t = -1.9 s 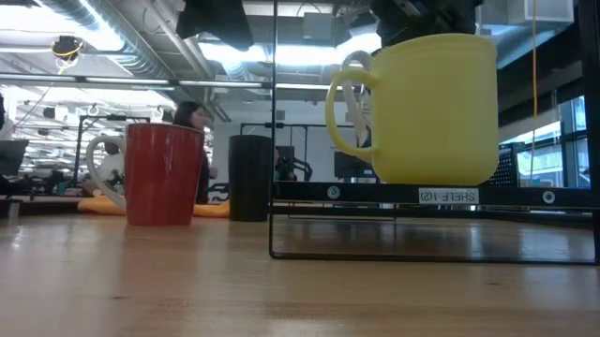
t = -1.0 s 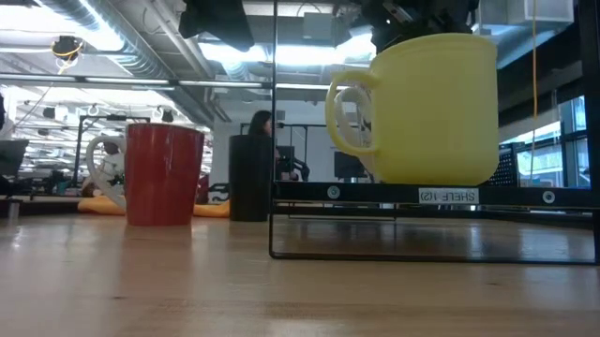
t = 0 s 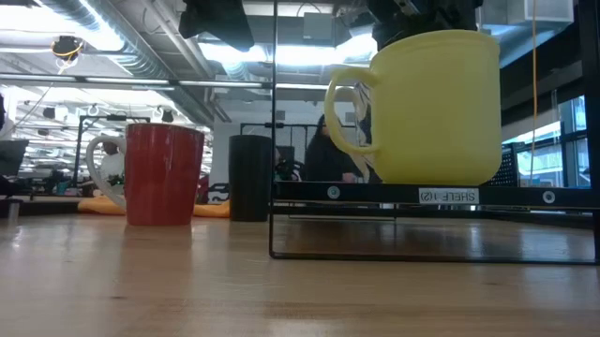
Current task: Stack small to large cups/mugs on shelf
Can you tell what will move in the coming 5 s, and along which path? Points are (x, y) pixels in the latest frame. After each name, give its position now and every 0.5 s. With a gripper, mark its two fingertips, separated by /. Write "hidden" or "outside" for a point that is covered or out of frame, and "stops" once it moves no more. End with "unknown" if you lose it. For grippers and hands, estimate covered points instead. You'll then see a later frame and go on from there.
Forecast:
white patterned mug: (397, 129) (407, 129) (404, 128) (399, 127) (396, 126) (404, 126) stops
robot's right gripper: (422, 94)/(431, 101) (433, 92)/(441, 99) (429, 85)/(437, 93) (416, 79)/(424, 88) (421, 77)/(429, 86) (425, 85)/(433, 93) (431, 80)/(439, 88) (430, 72)/(437, 82) (429, 64)/(437, 74) (394, 21)/(400, 32) (450, 46)/(456, 51)

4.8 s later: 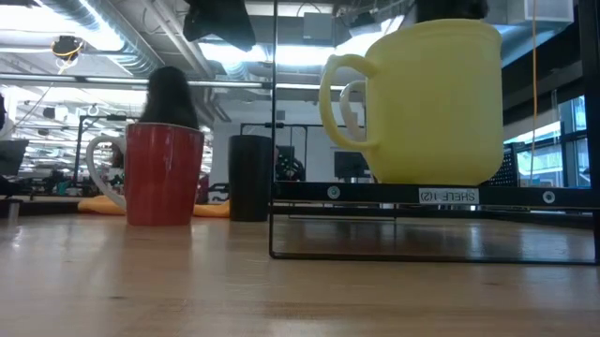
robot's left gripper: (250, 51)/(252, 46) (238, 31)/(239, 24) (235, 49)/(237, 42) (238, 68)/(240, 62) (241, 72)/(243, 67) (241, 73)/(243, 67) (241, 73)/(243, 67) (241, 73)/(243, 67) (244, 70)/(247, 64) (242, 66)/(244, 59) (270, 24)/(272, 14)
robot's right gripper: (425, 29)/(431, 35) (480, 56)/(485, 59) (484, 76)/(490, 82) (467, 82)/(473, 90) (459, 79)/(465, 88) (455, 77)/(461, 86) (456, 72)/(461, 82) (470, 80)/(475, 88) (461, 90)/(467, 97) (457, 92)/(463, 98) (455, 33)/(462, 41)

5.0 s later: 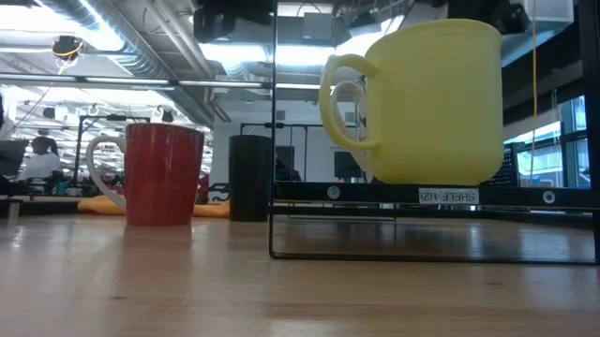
robot's left gripper: (270, 24)/(272, 14) outside outside (225, 45)/(228, 37) (183, 94)/(185, 91) (167, 97)/(169, 95) (159, 107)/(163, 104) (170, 127)/(171, 125) (170, 127)/(171, 124) (163, 139)/(164, 137) (165, 138)/(166, 136)
robot's right gripper: (455, 33)/(462, 41) outside outside outside outside (426, 12)/(432, 22) (432, 23)/(437, 32) stops

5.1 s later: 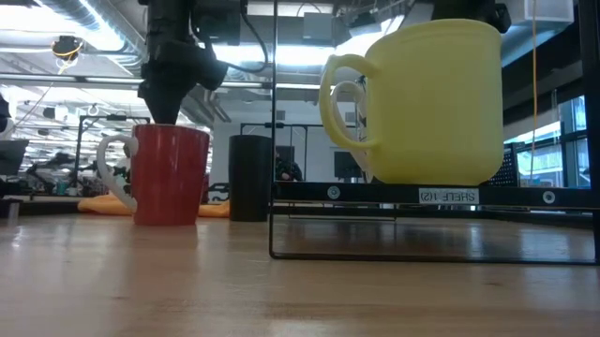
red mug with white handle: (162, 173) (158, 169) (151, 172) (150, 172) (150, 172) (150, 172) (150, 172) (152, 172) (174, 141) (228, 76) (291, 72)
robot's left gripper: (164, 138)/(166, 136) (161, 139)/(165, 137) (159, 138)/(163, 136) (182, 112)/(185, 109) (163, 130)/(165, 128) (166, 134)/(167, 132) (163, 147)/(165, 146) (163, 146)/(163, 146) (175, 128)/(175, 128) (224, 49)/(224, 48) (289, 55)/(289, 54)
robot's right gripper: (437, 26)/(442, 35) (439, 28)/(444, 37) (440, 29)/(446, 38) (440, 35)/(446, 43) (440, 35)/(446, 43) (440, 35)/(446, 43) (440, 35)/(446, 43) (440, 35)/(446, 43) (449, 40)/(455, 47) (484, 41)/(490, 46) (509, 43)/(516, 47)

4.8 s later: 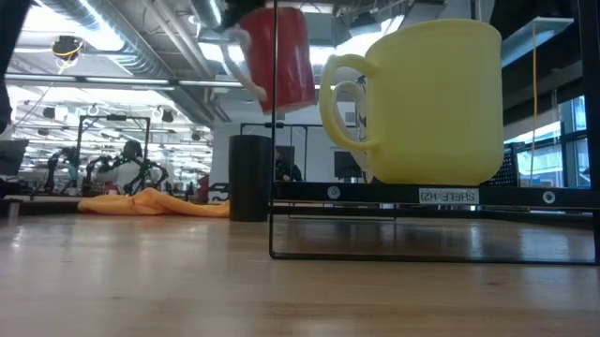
red mug with white handle: (273, 61) (319, 89) (341, 98) (352, 117) (354, 124) (354, 126) (354, 126) (354, 132) (350, 137) (351, 138) (359, 138)
robot's left gripper: (264, 47)/(264, 47) (313, 71)/(313, 70) (341, 84)/(341, 84) (345, 97)/(345, 97) (350, 109)/(350, 108) (351, 107)/(351, 107) (351, 107)/(351, 107) (351, 107)/(351, 107) (348, 121)/(349, 119) (354, 118)/(355, 116) (361, 104)/(363, 100)
robot's right gripper: (498, 29)/(504, 34) (503, 66)/(511, 71) (481, 67)/(489, 73) (455, 71)/(463, 77) (442, 91)/(451, 98) (442, 106)/(442, 107) (424, 112)/(424, 112) (416, 128)/(416, 128) (416, 144)/(416, 144) stops

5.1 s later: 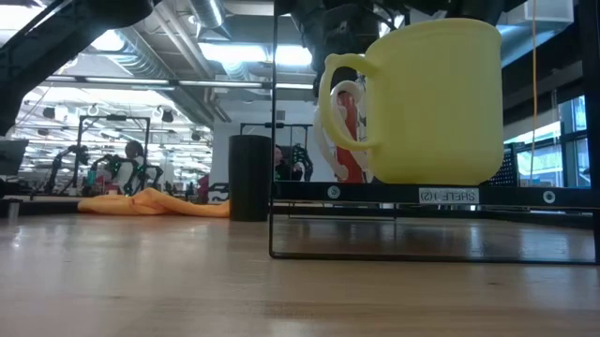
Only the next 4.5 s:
robot's left gripper: (358, 106)/(359, 101) (360, 104)/(362, 99) (356, 105)/(358, 101) (343, 54)/(345, 48) (333, 61)/(336, 54) (325, 99)/(328, 93) (323, 121)/(327, 117) (326, 101)/(330, 96) (284, 96)/(287, 95) (251, 101)/(255, 101)
robot's right gripper: (414, 146)/(414, 146) (414, 146)/(414, 146) (414, 147)/(414, 147) (420, 149)/(420, 149) (425, 137)/(425, 137) (431, 124)/(431, 124) (436, 126)/(436, 126) (441, 128)/(441, 128) (436, 117)/(436, 117) (436, 93)/(445, 100)

